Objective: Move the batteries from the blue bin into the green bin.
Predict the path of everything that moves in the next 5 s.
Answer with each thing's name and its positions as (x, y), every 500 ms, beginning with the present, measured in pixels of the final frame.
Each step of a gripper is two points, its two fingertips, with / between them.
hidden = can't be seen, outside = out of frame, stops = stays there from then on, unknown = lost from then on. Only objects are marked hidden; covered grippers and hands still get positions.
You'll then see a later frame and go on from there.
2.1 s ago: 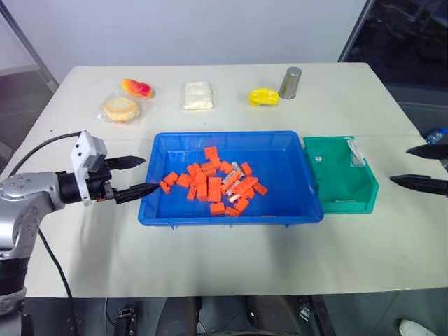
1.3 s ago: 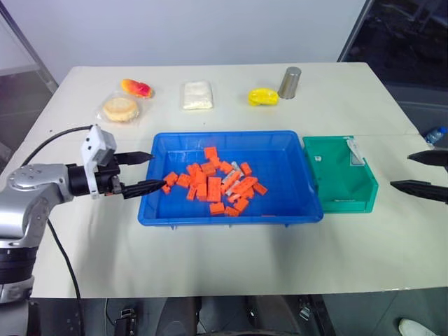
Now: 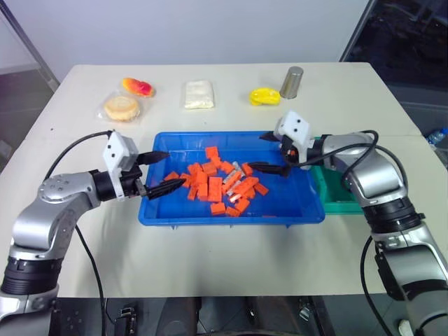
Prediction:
white battery: (236, 196) (236, 196) (235, 196) (235, 196) (232, 201) (228, 207) (228, 207) (228, 207) (228, 207) (228, 206) (228, 200)
white battery: (238, 169) (238, 169) (237, 169) (237, 169) hidden hidden (244, 163) (245, 163) hidden (245, 163) (245, 163)
right gripper: (258, 137)/(246, 165) (230, 135)/(218, 162) (230, 154)/(224, 184) (231, 164)/(229, 196) (228, 169)/(226, 188) (228, 171)/(228, 175) (242, 155)/(243, 167) (234, 157)/(233, 184) (225, 175)/(224, 203) (221, 183)/(220, 210) (221, 184)/(220, 209)

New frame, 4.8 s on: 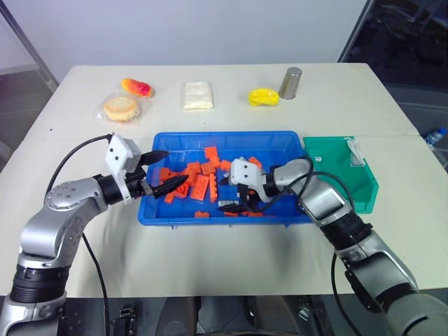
white battery: (228, 204) (228, 194) (230, 190) (281, 144) (335, 153) (344, 188) hidden hidden hidden hidden hidden
white battery: (232, 174) (232, 174) (232, 173) (236, 173) (237, 172) (235, 172) (235, 172) (233, 171) (233, 171) (232, 169) (229, 160)
left gripper: (169, 153)/(189, 176) (169, 151)/(190, 176) (169, 143)/(189, 169) (189, 137)/(204, 164) (210, 137)/(220, 166) (210, 137)/(219, 167) (168, 140)/(181, 168) (179, 142)/(196, 173) (177, 138)/(196, 169) stops
right gripper: (218, 183)/(218, 208) (224, 186)/(223, 211) (223, 187)/(223, 196) (274, 142)/(272, 149) (328, 151)/(327, 160) (355, 129)/(335, 160) (252, 142)/(242, 172) (238, 149)/(236, 179) (233, 159)/(234, 187) (230, 162)/(230, 183) (226, 155)/(226, 165)

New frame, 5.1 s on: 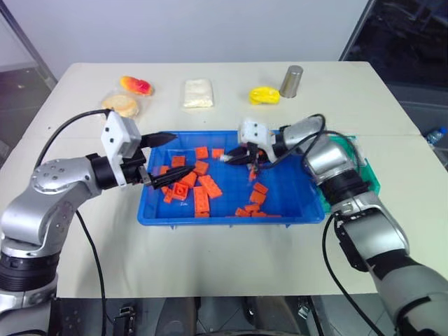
white battery: hidden (349, 188) (345, 186) (338, 186) hidden hidden hidden (349, 189) stops
white battery: (228, 158) (311, 129) (344, 167) (322, 180) hidden hidden hidden hidden hidden (329, 182) (330, 182)
white battery: hidden (249, 162) (246, 162) (244, 162) (250, 161) (253, 161) (245, 159) (239, 160) (240, 160) (283, 127) (332, 146)
left gripper: (177, 136)/(195, 167) (195, 135)/(208, 167) (205, 134)/(216, 165) (190, 134)/(203, 162) (182, 133)/(199, 160) (180, 132)/(200, 158) (182, 132)/(202, 158) (182, 131)/(203, 157) (180, 133)/(202, 158) (178, 132)/(199, 156) (180, 130)/(200, 154)
right gripper: (225, 154)/(225, 162) (309, 125)/(307, 134) (351, 150)/(342, 165) (319, 97)/(298, 127) (273, 130)/(255, 153) (255, 160)/(237, 176) (252, 153)/(232, 169) (242, 156)/(234, 164) (243, 157)/(237, 163) (285, 125)/(279, 131) (336, 139)/(328, 147)

